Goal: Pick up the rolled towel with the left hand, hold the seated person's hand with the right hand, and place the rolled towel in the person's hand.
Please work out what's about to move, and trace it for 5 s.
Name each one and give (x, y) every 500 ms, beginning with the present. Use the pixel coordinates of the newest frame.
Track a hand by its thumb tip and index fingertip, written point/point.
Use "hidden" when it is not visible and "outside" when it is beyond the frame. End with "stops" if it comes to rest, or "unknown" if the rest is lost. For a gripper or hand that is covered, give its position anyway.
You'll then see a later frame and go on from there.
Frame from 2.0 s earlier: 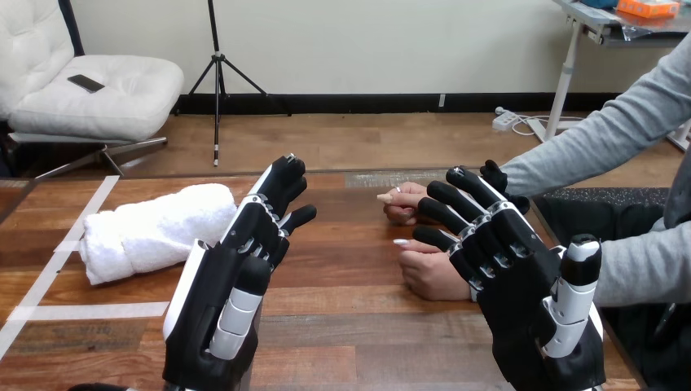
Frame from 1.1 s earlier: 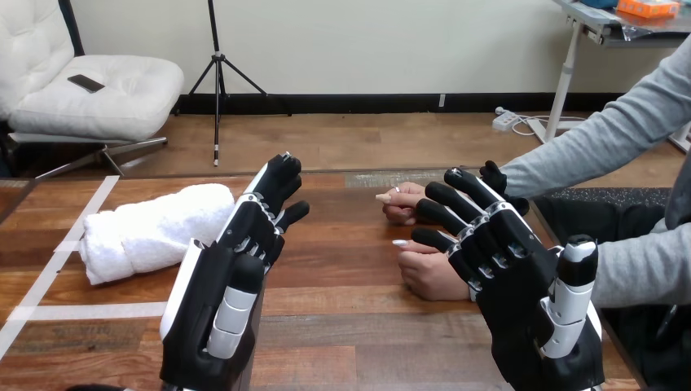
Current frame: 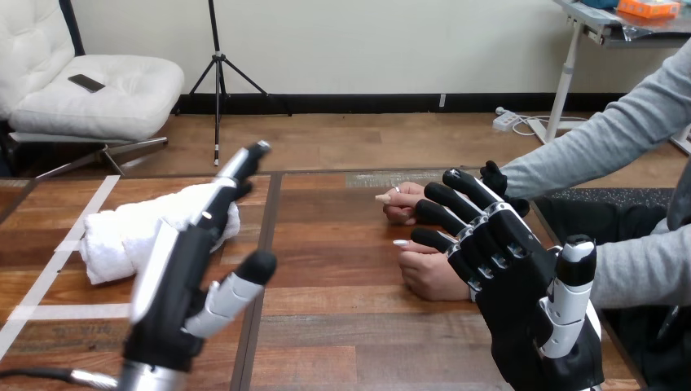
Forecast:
left robot hand: (269, 257)/(266, 145) (260, 242)/(239, 121) (258, 215)/(223, 93) (264, 197)/(222, 81) (262, 186)/(212, 84) (262, 179)/(213, 90) (263, 176)/(217, 97) (263, 175)/(221, 103) (255, 171)/(211, 104) (246, 167)/(200, 106) (240, 165)/(190, 103)
right robot hand: (580, 241)/(448, 174) (580, 241)/(449, 174) (578, 240)/(449, 174) (577, 239)/(449, 173) (575, 237)/(447, 173) (575, 234)/(446, 171) (576, 231)/(446, 169) (577, 230)/(446, 167) (577, 229)/(446, 167) (577, 228)/(446, 166) (578, 219)/(447, 158)

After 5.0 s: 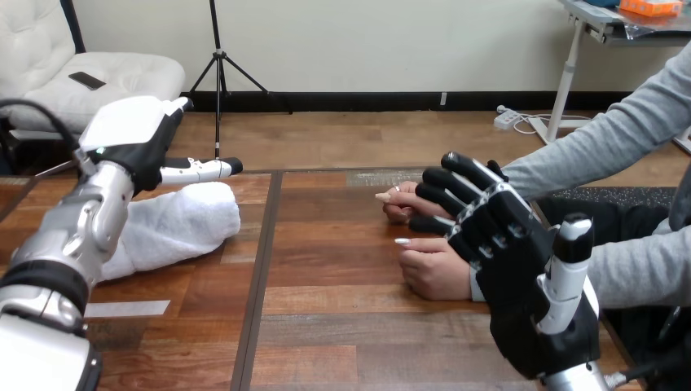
left robot hand: (240, 165)/(190, 103) (235, 167)/(184, 105) (225, 185)/(172, 121) (217, 199)/(163, 141) (214, 203)/(153, 148) (213, 204)/(148, 156) (215, 204)/(149, 158) (223, 206)/(154, 160) (235, 212)/(167, 165) (246, 219)/(180, 169) (257, 225)/(193, 174)
right robot hand: (578, 219)/(447, 158) (581, 211)/(449, 148) (577, 211)/(447, 149) (574, 209)/(446, 148) (574, 208)/(447, 149) (574, 208)/(446, 150) (578, 210)/(448, 148) (581, 212)/(448, 150) (592, 215)/(454, 150) (604, 218)/(460, 151) (615, 221)/(466, 151)

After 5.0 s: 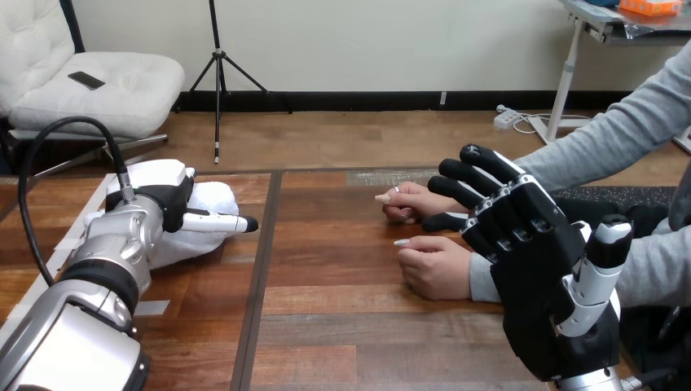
left robot hand: (257, 225)/(193, 174) (260, 225)/(197, 175) (262, 228)/(201, 178) (266, 231)/(203, 181) (263, 231)/(201, 181) (261, 237)/(199, 187) (261, 236)/(199, 188) (260, 235)/(199, 188) (261, 235)/(199, 188) (262, 233)/(200, 188) (268, 227)/(207, 186)
right robot hand: (615, 221)/(466, 151) (618, 222)/(467, 149) (620, 223)/(468, 149) (620, 225)/(468, 152) (621, 226)/(469, 153) (624, 228)/(471, 154) (627, 229)/(472, 153) (631, 230)/(474, 152) (635, 230)/(476, 151) (639, 231)/(479, 150) (645, 232)/(484, 149)

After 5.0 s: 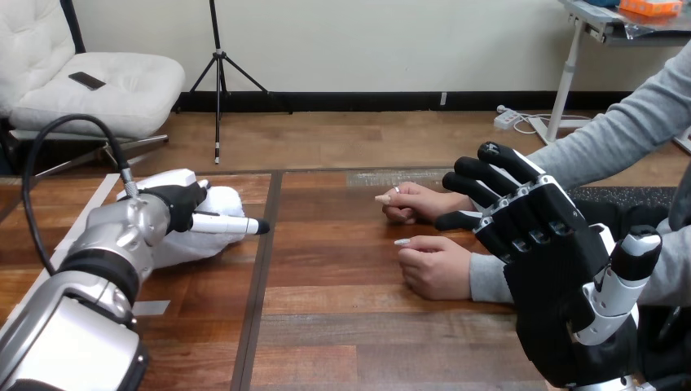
rolled white towel: (166, 231) (176, 229) (185, 228) (193, 226) stops
left robot hand: (268, 227)/(207, 186) (278, 231)/(223, 184) (288, 230)/(238, 180) (298, 229)/(253, 176) (300, 229)/(257, 172) (295, 230)/(252, 168) (291, 231)/(248, 164) (281, 228)/(238, 152) (277, 230)/(235, 148) (278, 230)/(233, 156) (283, 223)/(234, 156)
right robot hand: (645, 232)/(484, 149) (647, 231)/(486, 148) (647, 228)/(485, 143) (647, 225)/(485, 139) (649, 224)/(487, 137) (653, 224)/(490, 137) (657, 225)/(493, 137) stops

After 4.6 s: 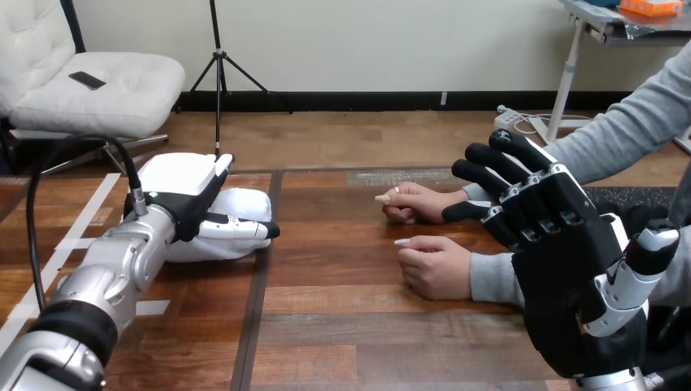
left robot hand: (279, 230)/(232, 158) (284, 221)/(235, 155) (290, 211)/(238, 153) (295, 204)/(239, 152) (294, 210)/(236, 162) (289, 222)/(231, 178) (289, 227)/(231, 182) (288, 231)/(231, 186) (287, 234)/(231, 188) stops

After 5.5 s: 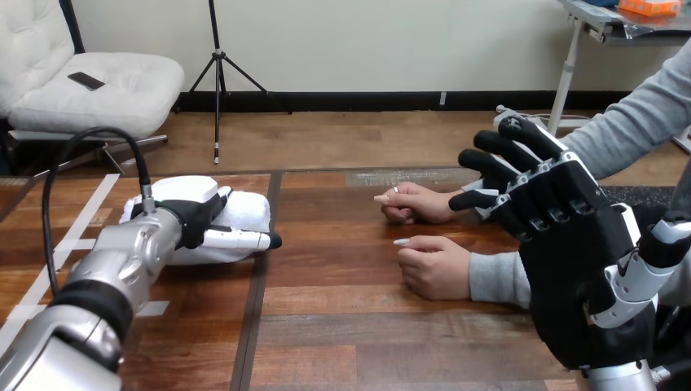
rolled white towel: (195, 229) (194, 232) (193, 237) (192, 241) stops
left robot hand: (281, 241)/(230, 191) (279, 248)/(230, 195) (279, 256)/(229, 201) (277, 268)/(227, 210) (276, 279)/(228, 218) (278, 285)/(230, 222) (281, 284)/(234, 218) (286, 280)/(239, 211) (291, 277)/(244, 204) (294, 258)/(246, 176) (297, 229)/(244, 135)

